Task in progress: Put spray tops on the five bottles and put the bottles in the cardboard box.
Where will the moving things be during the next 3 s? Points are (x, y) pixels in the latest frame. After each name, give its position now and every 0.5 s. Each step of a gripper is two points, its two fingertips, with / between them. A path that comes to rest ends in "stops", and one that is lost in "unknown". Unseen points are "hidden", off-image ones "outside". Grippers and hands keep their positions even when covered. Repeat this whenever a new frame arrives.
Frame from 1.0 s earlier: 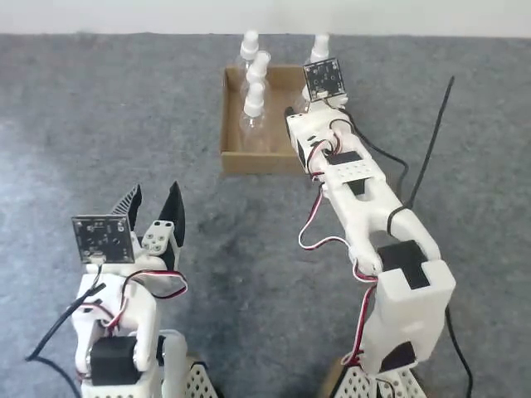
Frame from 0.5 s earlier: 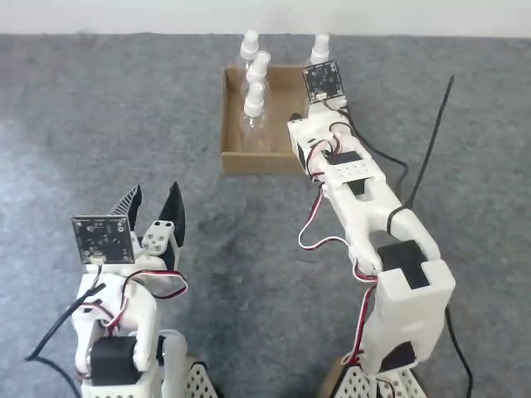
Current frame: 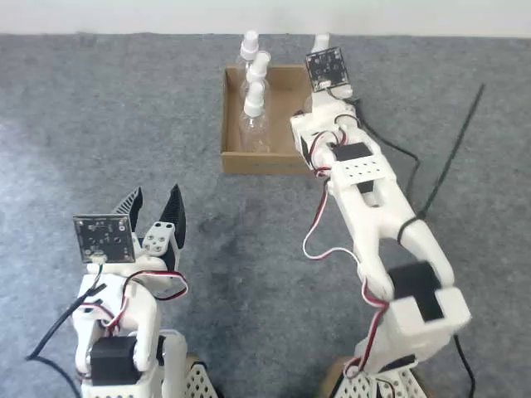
left gripper: (140, 187)/(177, 184) (144, 190)/(180, 187) (151, 197)/(155, 197) (157, 224)/(161, 224) (160, 248)/(165, 248) stops
right gripper: (299, 112)/(326, 111) (319, 149)/(345, 144) (358, 201)/(377, 201) (365, 215)/(376, 215) (368, 250)/(375, 250) (368, 271)/(375, 271) (368, 273)/(375, 273)

